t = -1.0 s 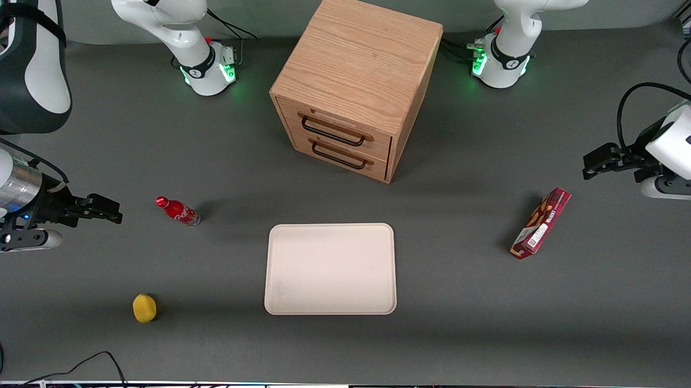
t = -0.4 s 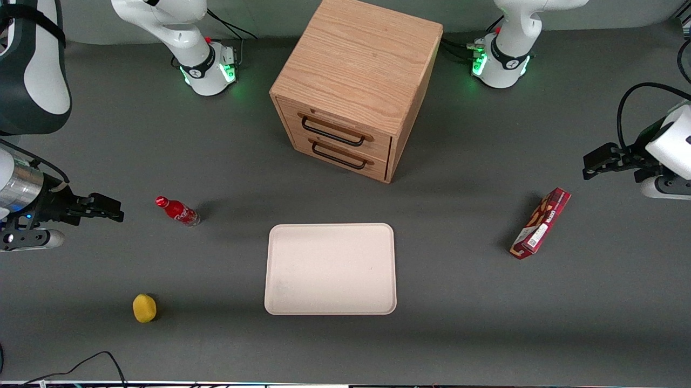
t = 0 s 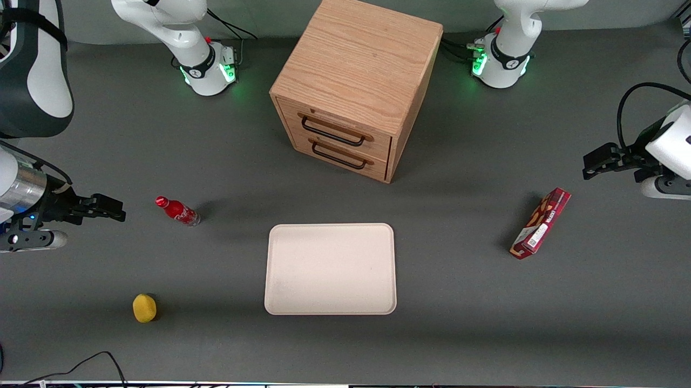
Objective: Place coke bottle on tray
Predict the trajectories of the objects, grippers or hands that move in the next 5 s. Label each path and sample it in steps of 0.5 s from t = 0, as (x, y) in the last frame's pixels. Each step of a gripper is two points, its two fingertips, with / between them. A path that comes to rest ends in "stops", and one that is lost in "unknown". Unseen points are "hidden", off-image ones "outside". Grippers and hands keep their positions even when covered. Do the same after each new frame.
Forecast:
red coke bottle: (179, 211) (179, 211) (179, 211) (179, 211) (179, 211) (180, 212) (182, 214) (183, 216) (212, 239) (245, 265) (277, 290)
gripper: (84, 220)/(123, 217) (85, 220)/(124, 218) (95, 226)/(133, 223) (124, 233)/(158, 231) (144, 230)/(174, 228) (150, 212)/(179, 209) (153, 208)/(167, 207) (162, 209)/(172, 208) (182, 234)/(194, 233) (229, 275)/(241, 274) (259, 282)/(271, 281)

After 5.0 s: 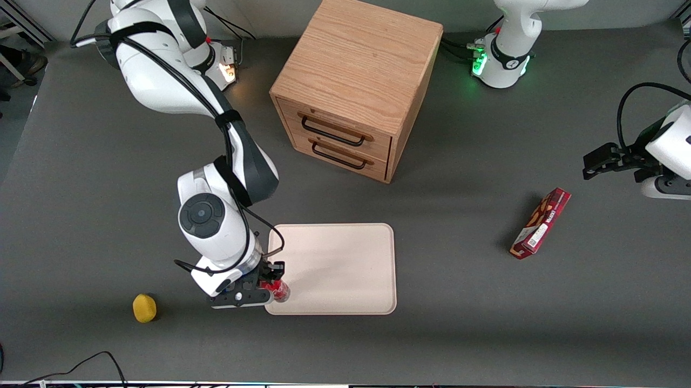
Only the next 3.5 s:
gripper: (259, 282)/(271, 281) (264, 285)/(275, 285) (250, 284)/(282, 282) (189, 255)/(228, 257) (133, 220)/(173, 223) (89, 204)/(129, 205) (84, 202)/(121, 204) (65, 202)/(104, 204)

